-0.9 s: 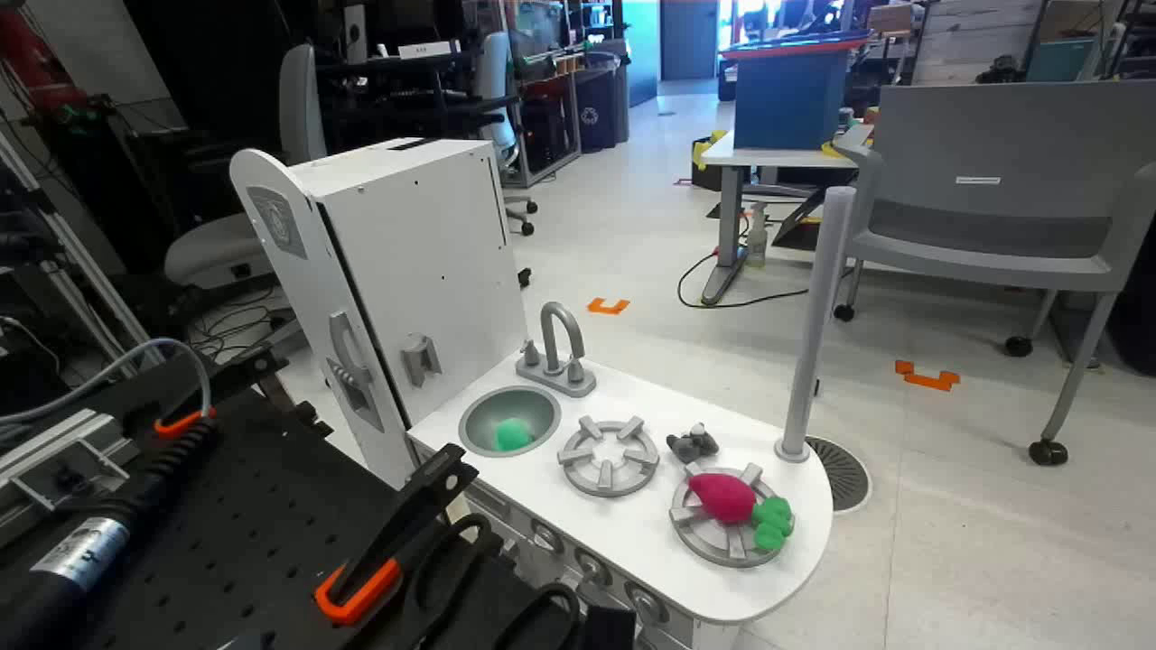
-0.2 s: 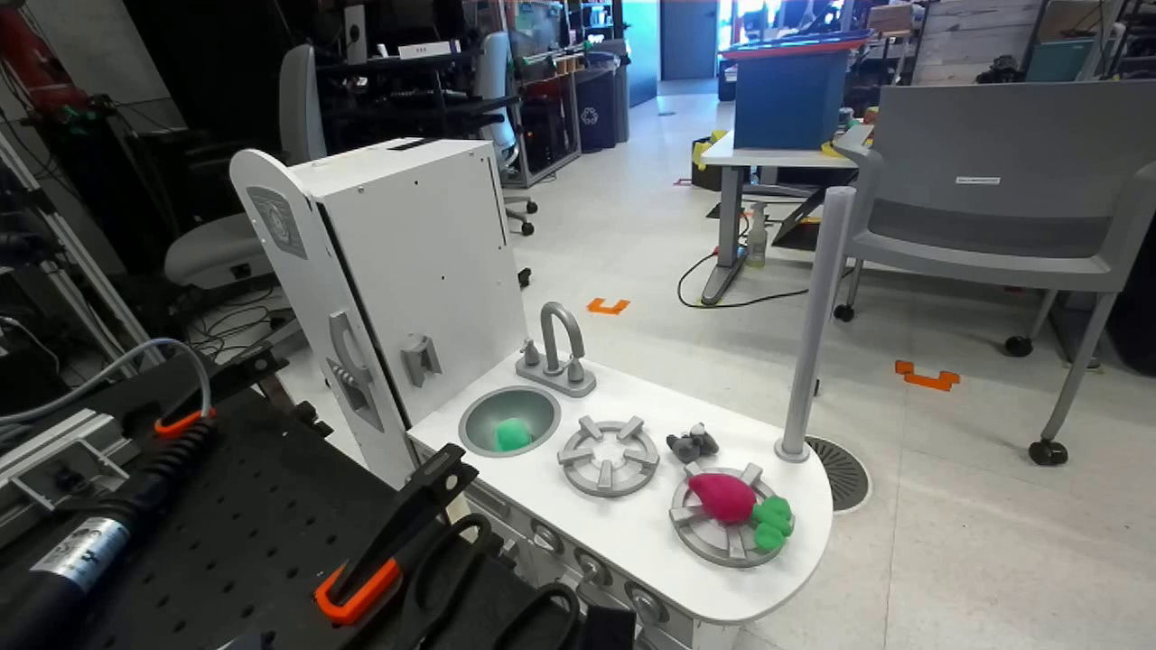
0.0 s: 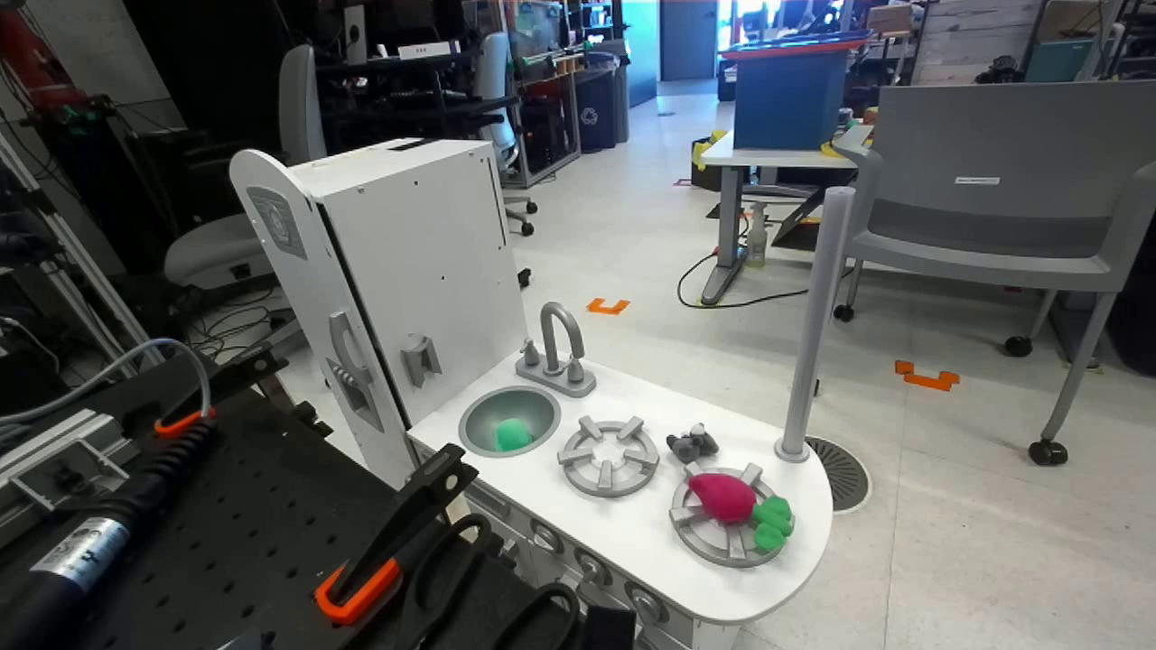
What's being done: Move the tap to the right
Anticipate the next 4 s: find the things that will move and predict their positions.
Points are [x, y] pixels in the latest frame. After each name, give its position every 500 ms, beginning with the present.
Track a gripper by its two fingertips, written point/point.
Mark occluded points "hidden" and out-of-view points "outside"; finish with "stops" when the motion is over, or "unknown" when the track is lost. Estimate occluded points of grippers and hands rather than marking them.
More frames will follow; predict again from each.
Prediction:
gripper: outside outside [617, 200]/[540, 203] [613, 299]/[547, 296] [612, 319]/[551, 325] [605, 325]/[548, 341] [603, 331]/[552, 353] [579, 337]/[529, 360] [561, 356]/[505, 370]

